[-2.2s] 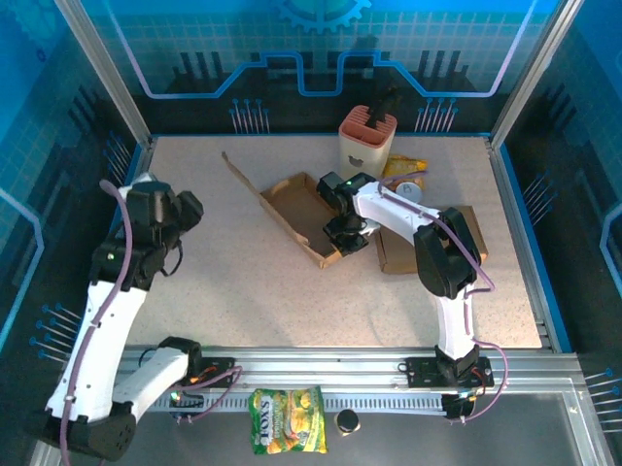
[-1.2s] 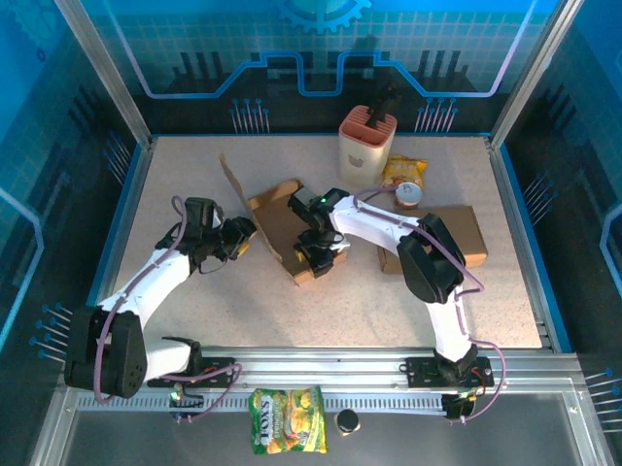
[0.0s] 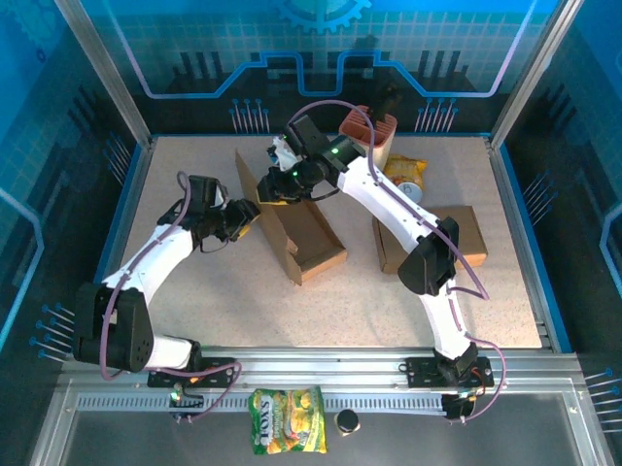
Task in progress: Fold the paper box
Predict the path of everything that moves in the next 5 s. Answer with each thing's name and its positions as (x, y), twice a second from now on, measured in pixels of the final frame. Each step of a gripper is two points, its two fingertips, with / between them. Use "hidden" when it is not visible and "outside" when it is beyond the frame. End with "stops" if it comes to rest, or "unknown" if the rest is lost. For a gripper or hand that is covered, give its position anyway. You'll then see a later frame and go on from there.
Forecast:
brown cardboard box with hinged lid: (290, 227) (303, 229) (306, 233) (305, 235) (299, 232) (294, 229) (295, 230) (296, 235) (296, 244) stops
robot's left gripper: (249, 225)/(258, 215) (236, 217)/(249, 206) (227, 242)/(242, 237) (245, 281)/(259, 273) (258, 292)/(271, 279) (260, 273)/(268, 260) (263, 273)/(270, 261) (266, 272)/(266, 272) (252, 275)/(253, 275) (250, 270)/(251, 269) (249, 266)/(249, 266)
robot's right gripper: (260, 202)/(268, 203) (282, 195)/(282, 195) (296, 183)/(296, 184) (302, 190)/(302, 191) (303, 192)/(303, 192) (308, 197)/(309, 198) (310, 200)/(310, 200) (303, 197)/(309, 204) (353, 182)/(378, 189) (357, 235)/(371, 235) (351, 235)/(361, 238)

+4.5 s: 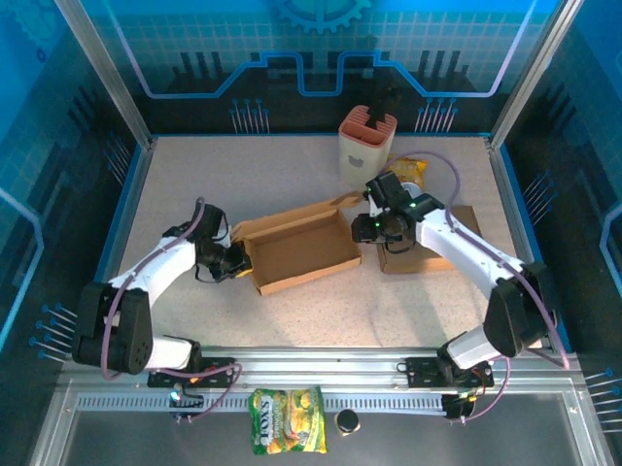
robot's left gripper: (250, 270)/(251, 270) (249, 266)/(249, 266) (250, 265)/(250, 265) (246, 263)/(254, 259) (237, 260)/(244, 253) (243, 268)/(248, 261) (246, 268)/(252, 262) (251, 272)/(255, 267) (254, 272)/(256, 270) stops
robot's right gripper: (357, 234)/(371, 234) (352, 235)/(361, 238) (353, 241)/(358, 243) (356, 243)/(357, 243) (358, 246)/(359, 246) stops

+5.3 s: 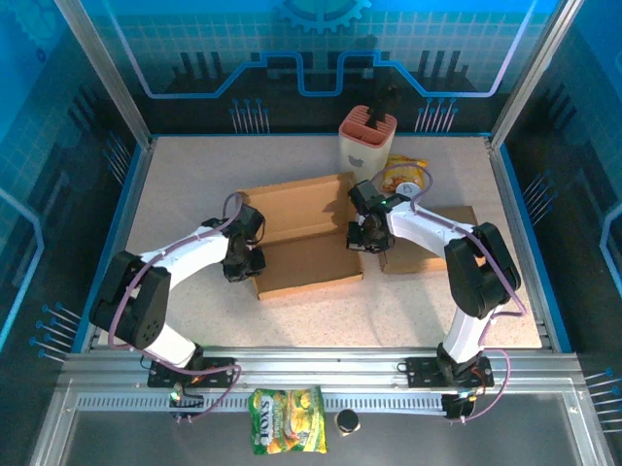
brown cardboard box with hinged lid: (300, 234) (301, 228) (296, 218) stops
robot's left gripper: (253, 276)/(255, 276) (250, 274)/(254, 273) (251, 276)/(255, 275) (247, 273)/(248, 273) (246, 266)/(259, 264) (246, 269)/(248, 269) (245, 263)/(246, 263) (242, 263)/(258, 262) (230, 228)/(249, 225) (214, 195)/(232, 194) (225, 188)/(242, 188)
robot's right gripper: (357, 248)/(357, 248) (357, 250)/(357, 250) (355, 248)/(356, 249) (353, 249)/(353, 249) (353, 252)/(354, 252) (353, 252)/(354, 252) (352, 251)/(352, 251) (346, 255)/(352, 255) (342, 241)/(360, 239) (356, 198)/(375, 196) (346, 186)/(361, 184)

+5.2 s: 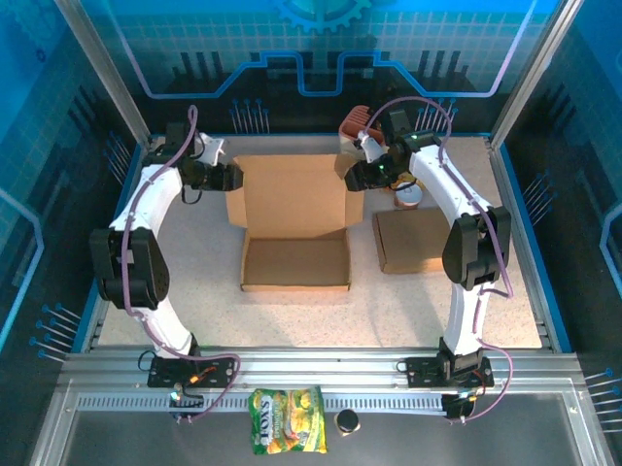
brown cardboard box with hinged lid: (295, 219) (294, 218) (290, 214) (281, 200) (278, 201) (279, 209) (284, 222) (287, 229) stops
robot's left gripper: (227, 181)/(242, 181) (232, 183)/(239, 184) (236, 181)/(236, 181) (227, 165)/(228, 165) (225, 176)/(229, 175) (222, 196)/(228, 195) (225, 202)/(231, 201) (227, 205)/(233, 204) (227, 202)/(233, 202) (228, 197)/(237, 196) (231, 192)/(239, 192)
robot's right gripper: (347, 187)/(359, 186) (351, 187)/(356, 187) (349, 182)/(350, 182) (329, 167)/(329, 167) (322, 176)/(323, 176) (322, 185)/(323, 185) (317, 204)/(335, 198) (321, 214)/(347, 215) (364, 163)/(385, 181) (340, 169)/(360, 185) (330, 188)/(348, 206)

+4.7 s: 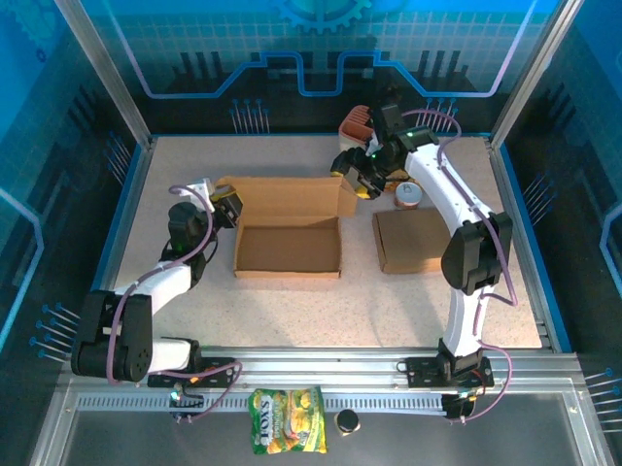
brown cardboard box with hinged lid: (288, 224) (286, 229) (285, 234) (281, 243) (279, 248) (280, 248) (280, 248) (280, 248) (280, 250) (280, 253) (290, 255)
robot's left gripper: (229, 194)/(238, 193) (232, 193)/(240, 192) (235, 198)/(242, 196) (232, 210)/(242, 207) (230, 239)/(244, 229) (247, 267)/(255, 254) (248, 183)/(261, 170) (217, 189)/(235, 178) (224, 230)/(241, 223) (225, 250)/(241, 243) (235, 263)/(248, 257)
robot's right gripper: (334, 176)/(353, 192) (329, 192)/(346, 210) (325, 197)/(339, 214) (323, 210)/(335, 221) (325, 228)/(336, 235) (326, 227)/(338, 234) (327, 228)/(340, 234) (326, 230)/(348, 240) (325, 239)/(348, 249) (325, 249)/(348, 259) (329, 255)/(346, 261)

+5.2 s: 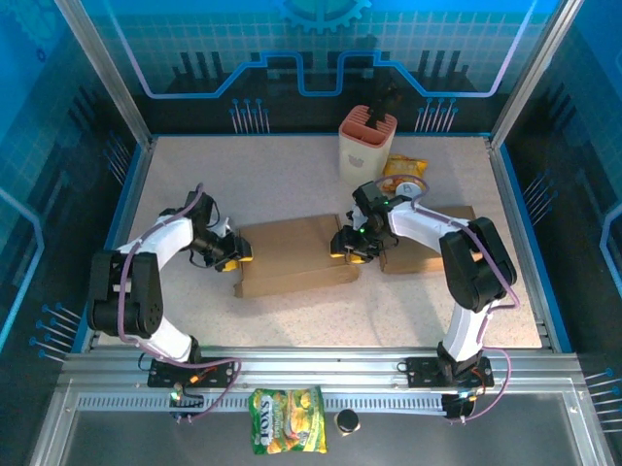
brown cardboard box with hinged lid: (294, 256) (295, 255) (296, 252) (291, 247) (286, 241) (285, 234) (291, 230) (300, 249) (304, 253) (307, 257) (309, 260)
robot's left gripper: (240, 265)/(251, 259) (242, 264)/(249, 260) (246, 260)/(248, 259) (242, 257)/(243, 257) (236, 256)/(236, 256) (233, 256)/(236, 253) (258, 196)/(272, 199) (293, 244)/(299, 272) (288, 255)/(291, 284) (272, 227)/(285, 266) (280, 244)/(288, 281)
robot's right gripper: (334, 256)/(348, 260) (338, 254)/(351, 258) (337, 237)/(357, 243) (330, 237)/(350, 244) (317, 229)/(333, 237) (308, 220)/(317, 228) (318, 219)/(326, 233) (335, 234)/(341, 252) (339, 244)/(344, 262) stops

